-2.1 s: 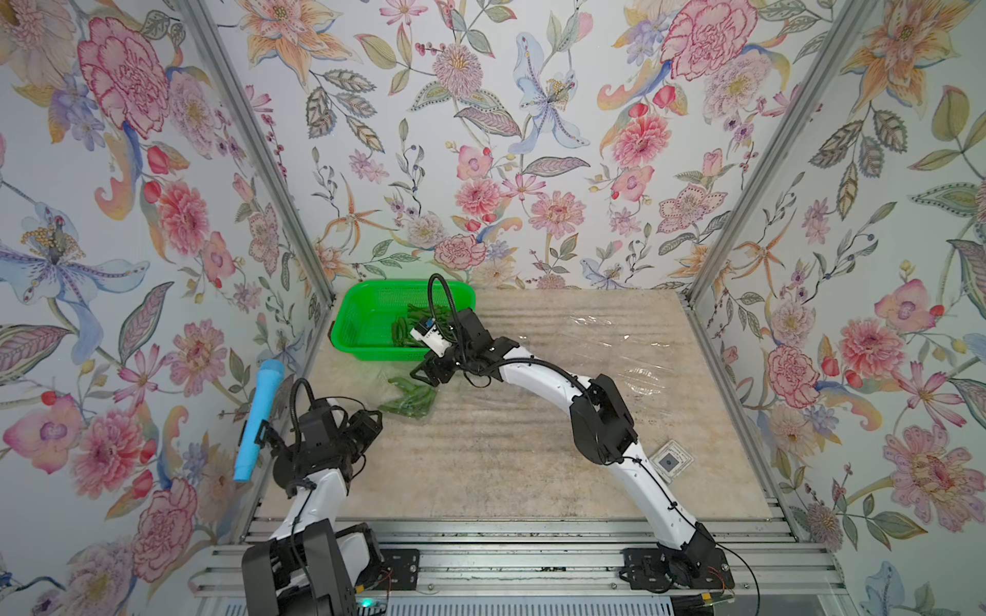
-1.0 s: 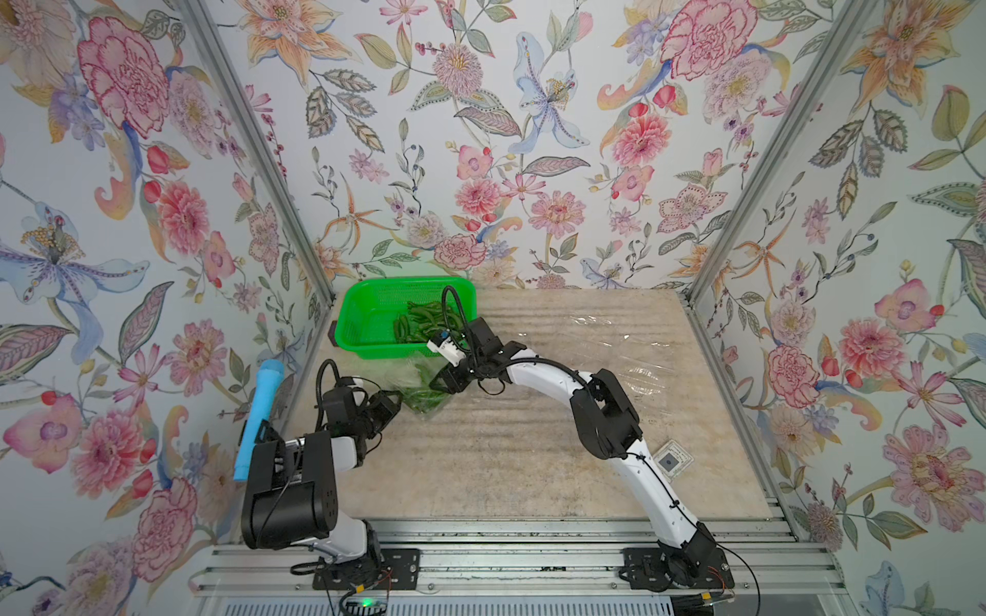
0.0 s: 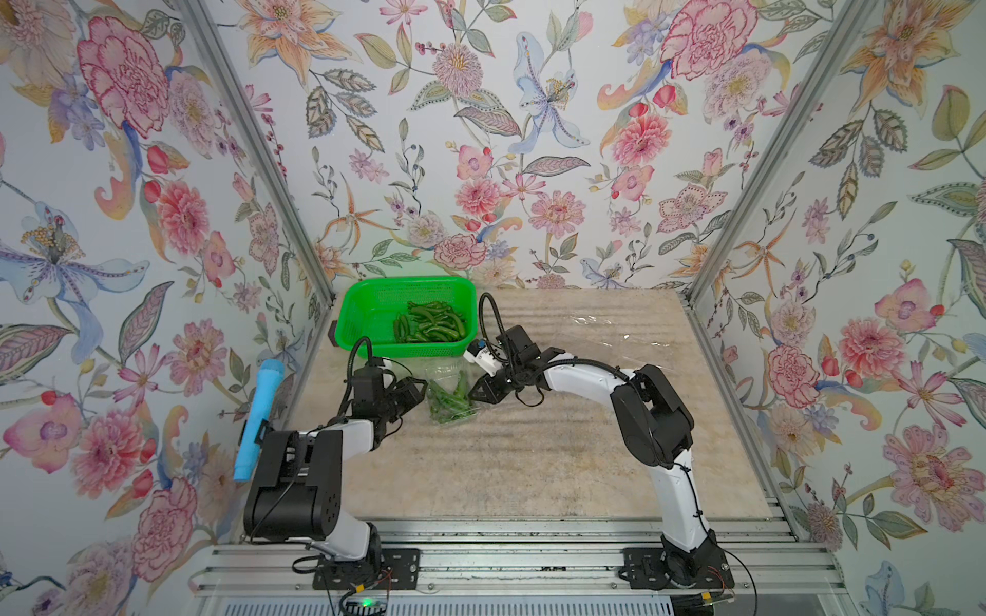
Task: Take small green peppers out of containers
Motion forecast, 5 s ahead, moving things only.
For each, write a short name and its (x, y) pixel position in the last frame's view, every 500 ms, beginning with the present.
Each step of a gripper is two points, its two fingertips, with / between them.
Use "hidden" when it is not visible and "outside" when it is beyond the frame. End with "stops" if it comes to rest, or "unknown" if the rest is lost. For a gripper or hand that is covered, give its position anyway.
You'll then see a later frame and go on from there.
robot's right gripper: (469, 398)/(473, 395) (469, 398)/(473, 394) (464, 397)/(474, 389) (455, 377)/(469, 365) (448, 415)/(463, 391) (442, 415)/(459, 386) (436, 426)/(452, 394) (427, 434)/(441, 401) (422, 435)/(433, 403) (428, 417)/(436, 394) (447, 383)/(450, 377)

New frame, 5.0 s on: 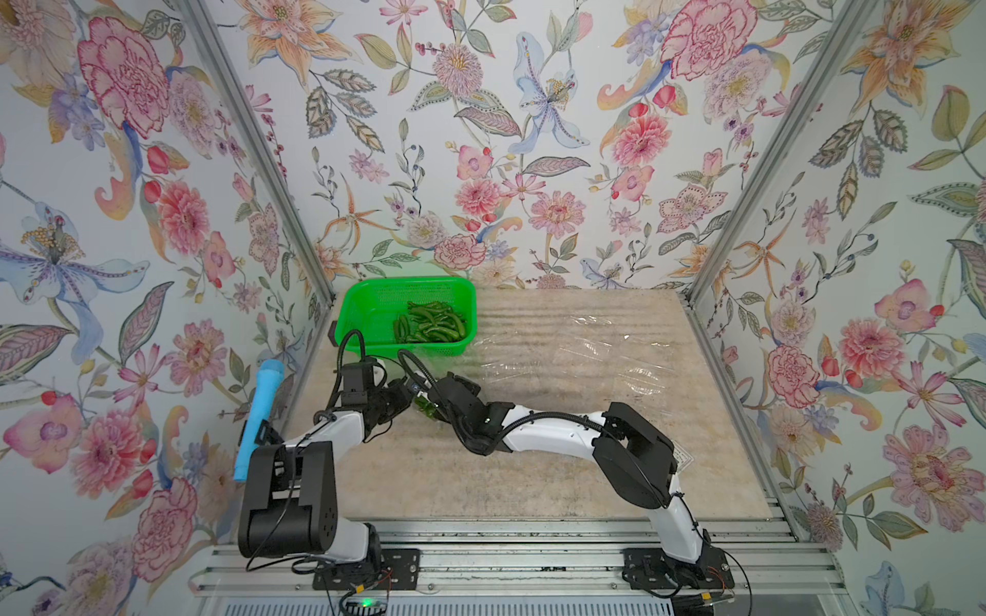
clear plastic clamshell container: (444, 402) (461, 393) (471, 396) (478, 398) stops
small green pepper: (436, 405) (444, 405) (446, 411) (446, 415) (446, 416) (445, 416) (444, 417) (445, 417) (455, 377) (442, 304) (437, 313)
small green pepper: (454, 387) (454, 387) (461, 399) (465, 407) stops
robot's left gripper: (412, 394)/(413, 393) (419, 399)/(420, 398) (423, 401)/(427, 399) (418, 397)/(426, 391) (410, 386)/(421, 380) (404, 389)/(414, 383) (403, 389)/(412, 383) (403, 390)/(413, 384) (404, 360)/(412, 354) (417, 348)/(425, 343) (418, 353)/(427, 348)
robot's right gripper: (444, 385)/(448, 379) (484, 375)/(490, 370) (505, 376)/(527, 364) (502, 372)/(521, 358) (453, 410)/(462, 397) (445, 412)/(452, 402) (445, 417)/(449, 412) (446, 415)/(449, 410) (449, 358)/(453, 353) (440, 289)/(444, 285) (439, 305)/(449, 298)

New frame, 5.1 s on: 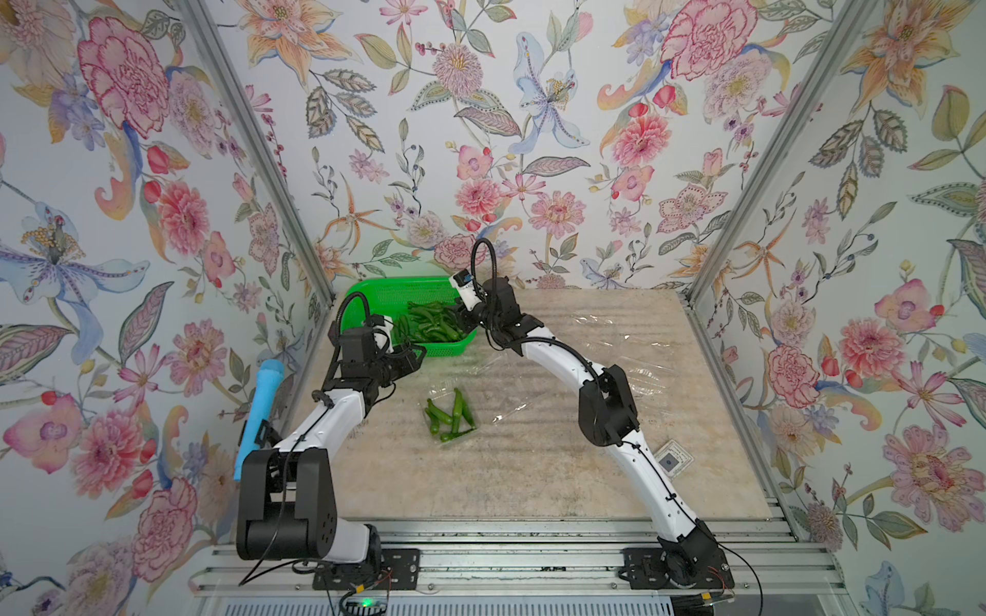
small green pepper: (437, 414) (438, 414) (439, 414) (439, 414) (442, 415) (444, 407) (451, 368) (446, 336) (442, 321) stops
small green pepper: (439, 425) (440, 425) (440, 425) (441, 425) (447, 427) (450, 426) (459, 422) stops
robot's left gripper: (416, 354)/(426, 350) (417, 379)/(427, 374) (418, 387)/(429, 381) (419, 385)/(430, 379) (418, 381)/(429, 375) (418, 377)/(428, 371) (417, 357)/(428, 352) (419, 352)/(428, 347) (426, 367)/(438, 362) (454, 395)/(467, 393) (450, 409)/(462, 406)
robot's right gripper: (443, 308)/(454, 300) (454, 355)/(460, 350) (457, 402)/(463, 398) (454, 406)/(465, 401) (451, 412)/(461, 408) (455, 406)/(459, 404) (454, 340)/(459, 339) (455, 299)/(459, 298) (449, 311)/(465, 306) (494, 328)/(512, 321) (518, 359)/(535, 353)

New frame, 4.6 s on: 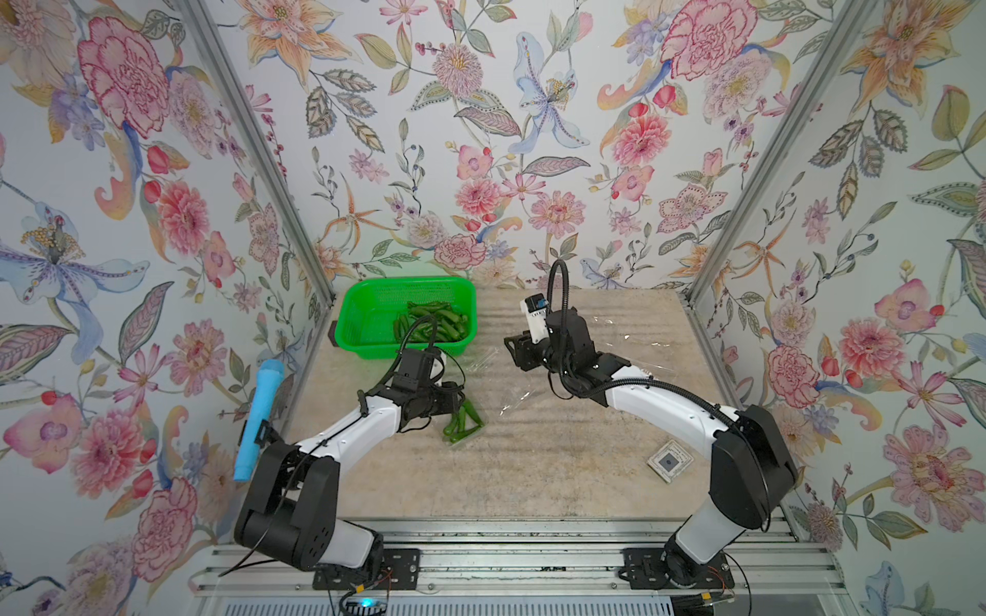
small green pepper: (465, 433) (465, 433) (461, 434) (462, 435) (456, 414) (445, 376) (434, 353) (419, 333) stops
small green pepper: (451, 422) (451, 422) (450, 424) (451, 424) (451, 398) (451, 355) (443, 330) (429, 309) stops
robot's left gripper: (451, 399)/(464, 397) (451, 409)/(463, 406) (454, 415)/(465, 413) (459, 410)/(465, 409) (453, 368)/(458, 367) (442, 344)/(447, 343) (434, 313)/(439, 312) (400, 312)/(411, 306) (436, 366)/(450, 363) (445, 410)/(458, 405) (448, 418)/(462, 412)
robot's right gripper: (504, 340)/(522, 334) (518, 359)/(536, 354) (521, 365)/(538, 360) (522, 365)/(539, 360) (500, 348)/(517, 342) (476, 325)/(491, 319) (471, 324)/(486, 319) (479, 339)/(494, 334) (512, 378)/(529, 373) (526, 390)/(544, 386) (529, 386)/(547, 382)

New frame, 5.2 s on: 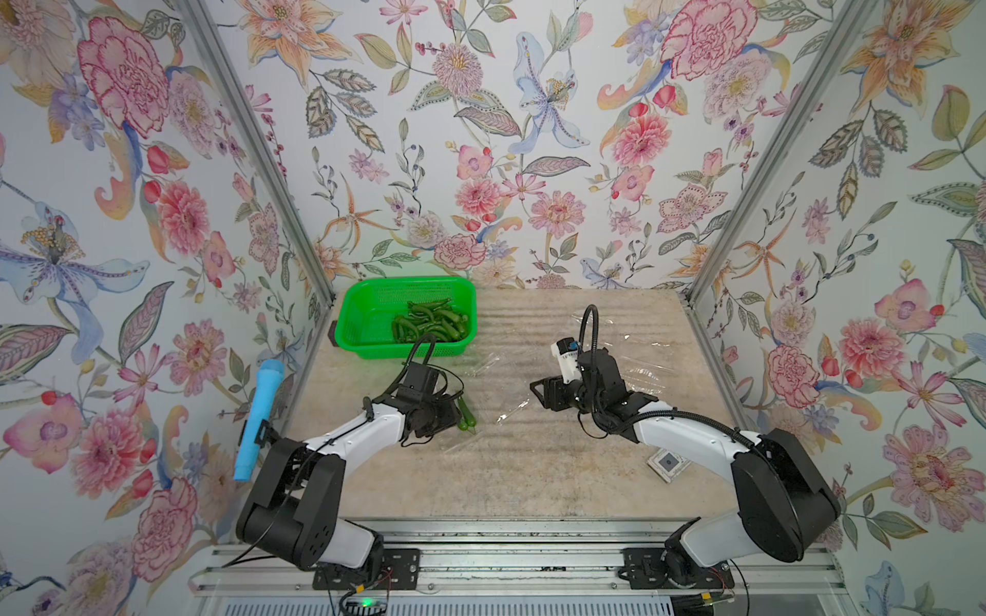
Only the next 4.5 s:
small green pepper: (465, 410) (463, 414) (461, 413) (454, 402) (426, 340) (408, 305) stops
small green pepper: (451, 417) (452, 420) (452, 418) (448, 403) (420, 348) (405, 317) stops
robot's left gripper: (446, 422)/(461, 415) (451, 423)/(463, 416) (455, 419)/(460, 416) (448, 397)/(453, 395) (423, 287)/(429, 285) (409, 304)/(421, 299) (379, 318)/(403, 312) (339, 361)/(378, 353) (336, 383)/(376, 375) (348, 386)/(389, 382)
robot's right gripper: (531, 386)/(548, 382) (534, 385)/(550, 381) (535, 383)/(551, 380) (529, 363)/(544, 360) (521, 317)/(536, 314) (515, 315)/(531, 313) (544, 339)/(574, 333) (602, 372)/(642, 368) (629, 396)/(671, 396) (621, 391)/(657, 388)

